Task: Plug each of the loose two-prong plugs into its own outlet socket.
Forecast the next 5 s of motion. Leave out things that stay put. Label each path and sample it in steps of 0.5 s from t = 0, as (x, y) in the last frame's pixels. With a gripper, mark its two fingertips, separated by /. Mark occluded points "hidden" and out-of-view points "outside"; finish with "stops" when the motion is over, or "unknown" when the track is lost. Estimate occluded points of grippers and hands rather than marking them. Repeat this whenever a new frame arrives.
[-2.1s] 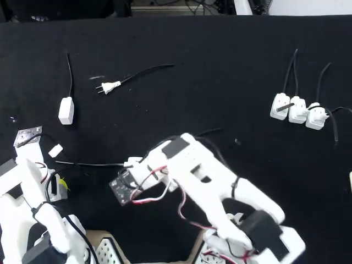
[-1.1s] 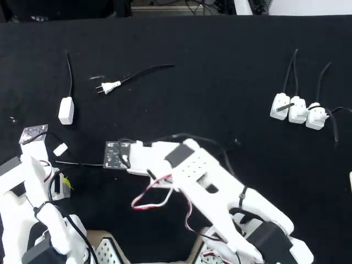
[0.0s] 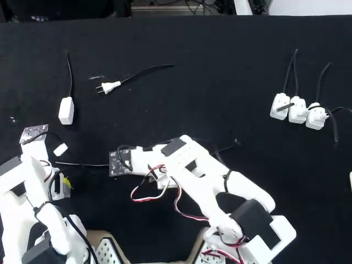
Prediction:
left gripper: (58, 183)/(71, 188) (62, 182)/(75, 185) (73, 144)/(92, 143) (97, 137)/(118, 138) (108, 135)/(129, 137) (111, 137)/(130, 141) (107, 142)/(125, 142) (107, 139)/(127, 141) (109, 140)/(126, 139) (109, 140)/(126, 139) (86, 138)/(106, 135)
right gripper: (158, 172)/(158, 164) (159, 170)/(161, 162) (152, 160)/(157, 154) (140, 156)/(145, 150) (133, 156)/(138, 150) (129, 160)/(134, 153) (130, 159)/(135, 152) (130, 159)/(135, 152) (132, 157)/(137, 151) (132, 157)/(137, 151) (146, 161)/(152, 155)

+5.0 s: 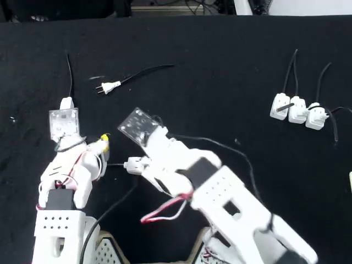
white two-prong plug with black cord: hidden hidden hidden hidden hidden hidden (153, 151) (151, 157) (152, 157) (154, 152) (157, 156)
left gripper: (86, 138)/(106, 135) (92, 144)/(109, 145) (99, 144)/(112, 143) (102, 151)/(112, 150) (103, 155)/(112, 155) (103, 171)/(112, 171) (103, 173)/(111, 173) (103, 173)/(111, 173) (103, 173)/(111, 173) (103, 173)/(111, 173) (100, 172)/(108, 172)
right gripper: (146, 161)/(152, 155) (152, 168)/(158, 162) (152, 168)/(158, 162) (155, 163)/(160, 157) (156, 161)/(162, 155) (155, 158)/(160, 153) (151, 154)/(157, 148) (148, 159)/(155, 153) (149, 159)/(155, 153) (151, 154)/(157, 148) (153, 158)/(160, 152)

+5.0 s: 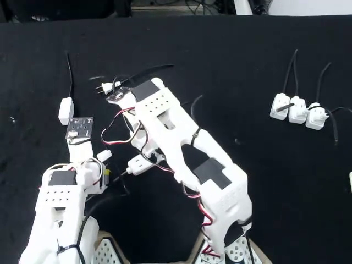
white outlet socket with black cord: (141, 163) (141, 163) (141, 164) (139, 162) (139, 161) (139, 161) (138, 160) (137, 160) (134, 159) (133, 165) (137, 185)
white two-prong plug with black cord: (157, 156) (157, 155) (156, 156) (152, 151) (151, 150) (151, 150) (148, 151) (144, 150) (141, 151) hidden hidden
left gripper: (100, 172)/(108, 172) (99, 172)/(107, 172) (99, 172)/(107, 172) (99, 172)/(107, 172) (99, 172)/(107, 172) (99, 172)/(107, 172) (97, 172)/(107, 172) (91, 171)/(102, 171) (83, 171)/(95, 169) stops
right gripper: (153, 158)/(160, 152) (153, 157)/(159, 151) (152, 158)/(158, 152) (149, 153)/(155, 148) (148, 152)/(155, 146) (148, 152)/(155, 147) (145, 153)/(151, 147) (141, 152)/(148, 146) (136, 151)/(142, 145) (134, 154)/(140, 147) (140, 167)/(145, 160)

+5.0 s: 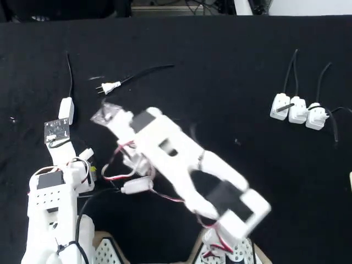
white two-prong plug with black cord: hidden hidden hidden (136, 165) (136, 170) (141, 180) (141, 171) (142, 169) (153, 145) (151, 145) (147, 149)
right gripper: (140, 167)/(145, 160) (145, 173)/(150, 166) (137, 177)/(141, 170) (137, 171)/(142, 164) (137, 175)/(142, 169) (141, 184)/(145, 177) (141, 176)/(146, 169) (141, 173)/(146, 167) (151, 150)/(157, 145) (156, 143)/(167, 137) (158, 143)/(174, 135)

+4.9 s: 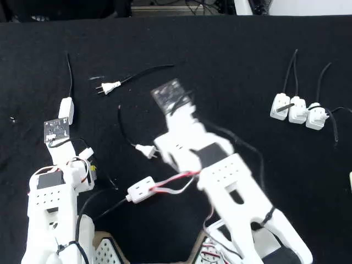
white two-prong plug with black cord: (146, 151) (147, 147) (143, 156) (151, 148) hidden (172, 146) (172, 146) (174, 149) hidden hidden hidden
right gripper: (158, 143)/(174, 135) (157, 148)/(171, 137) (147, 157)/(154, 144) (153, 146)/(159, 137) (169, 131)/(177, 125) (170, 135)/(177, 126) (176, 138)/(173, 125) (177, 147)/(170, 136) (180, 152)/(173, 145) (177, 149)/(175, 142) (173, 151)/(175, 144)

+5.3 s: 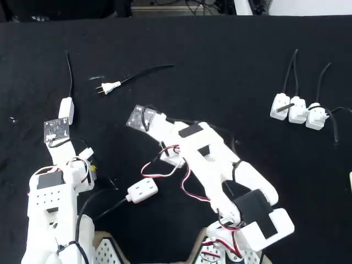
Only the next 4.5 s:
white two-prong plug with black cord: hidden hidden (167, 135) hidden hidden hidden (138, 146) (138, 146) (138, 151) hidden
left gripper: (83, 170)/(95, 168) (83, 170)/(95, 168) (85, 167)/(98, 166) (97, 152)/(113, 152) (109, 137)/(128, 138) (114, 127)/(135, 129) (109, 127)/(130, 128) (109, 129)/(130, 130) (105, 129)/(126, 129) (92, 155)/(110, 155)
right gripper: (171, 153)/(174, 146) (170, 147)/(174, 140) (167, 142)/(172, 135) (158, 143)/(163, 136) (148, 144)/(153, 138) (141, 146)/(147, 140) (138, 150)/(144, 144) (138, 150)/(144, 144) (138, 155)/(144, 149) (143, 177)/(146, 170)

